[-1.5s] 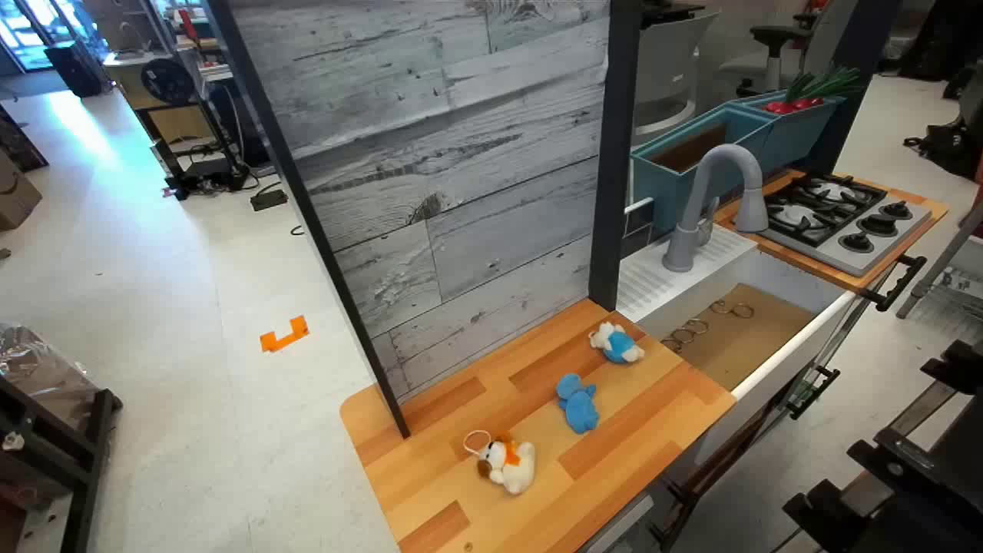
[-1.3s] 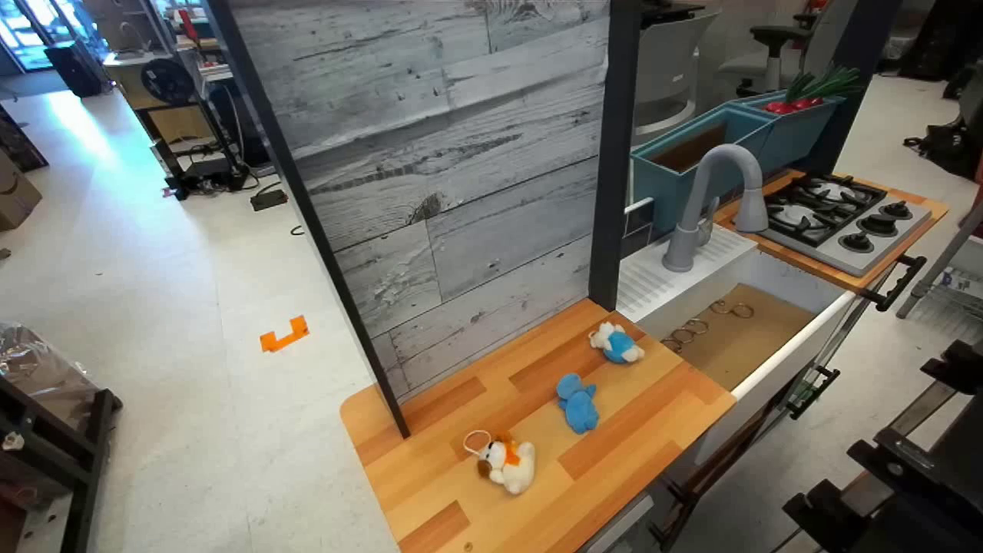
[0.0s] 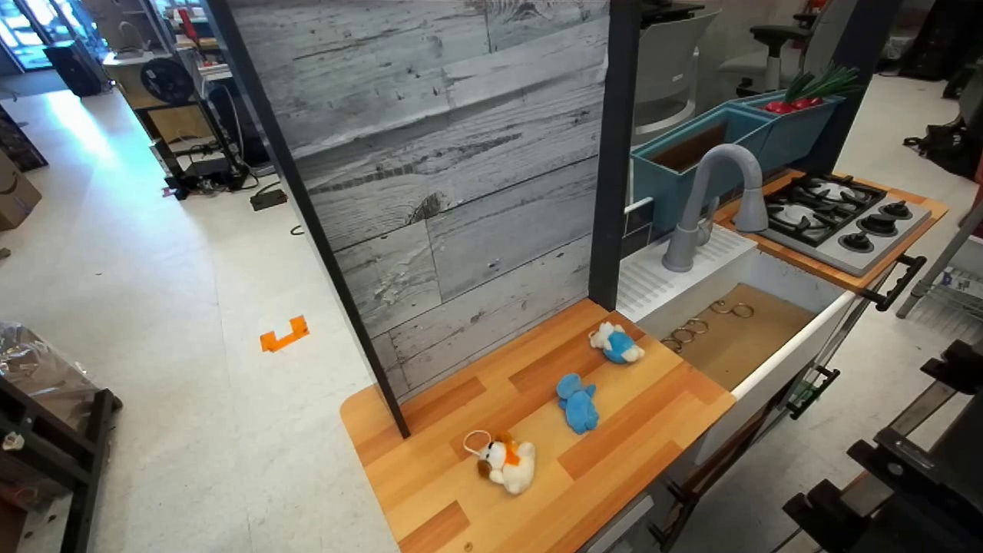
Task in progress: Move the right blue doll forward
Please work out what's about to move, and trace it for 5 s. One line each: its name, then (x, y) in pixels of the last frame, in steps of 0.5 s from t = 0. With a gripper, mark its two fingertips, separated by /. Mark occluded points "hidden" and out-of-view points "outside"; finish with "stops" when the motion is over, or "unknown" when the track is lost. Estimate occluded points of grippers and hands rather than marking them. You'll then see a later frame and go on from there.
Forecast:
white plush doll with blue shirt: (616, 343) (616, 343) (616, 343) (616, 343) (616, 343) (616, 343) (616, 341) (617, 338) (643, 338) (675, 338) (707, 338)
gripper: outside (785, 138)/(733, 159) (716, 260)/(674, 292) (673, 301)/(635, 336) (645, 321)/(608, 356) (619, 343)/(597, 366) (606, 353)/(602, 357) (610, 354)/(606, 358) (637, 365)/(633, 370) (667, 348)/(663, 352) (696, 363)/(692, 367)

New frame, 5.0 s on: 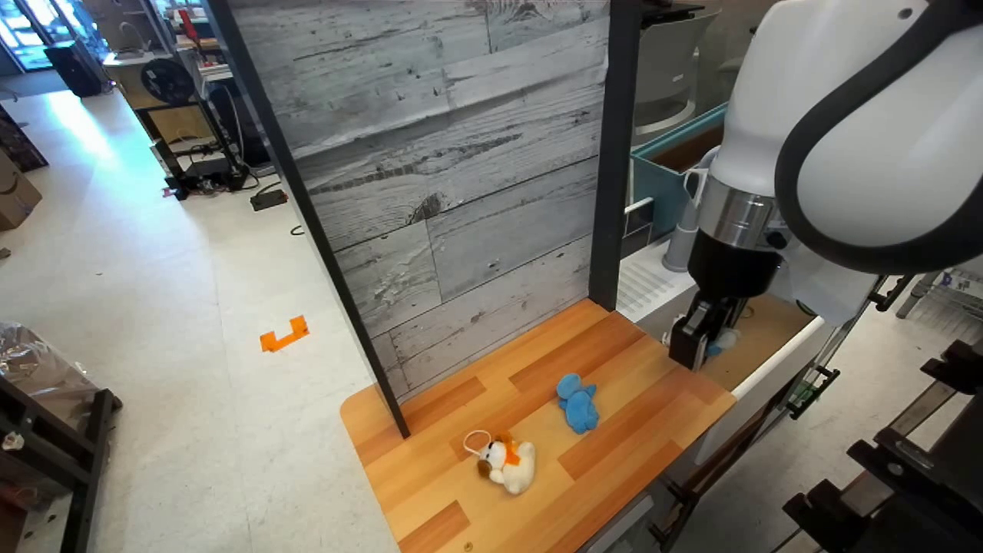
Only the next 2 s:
white plush doll with blue shirt: (707, 338) (690, 358) (674, 372) (661, 386) (662, 387)
gripper: (696, 363)/(692, 367) (687, 379)/(683, 383) (670, 397)/(667, 402) (665, 389)/(652, 408) (665, 368)/(632, 410)

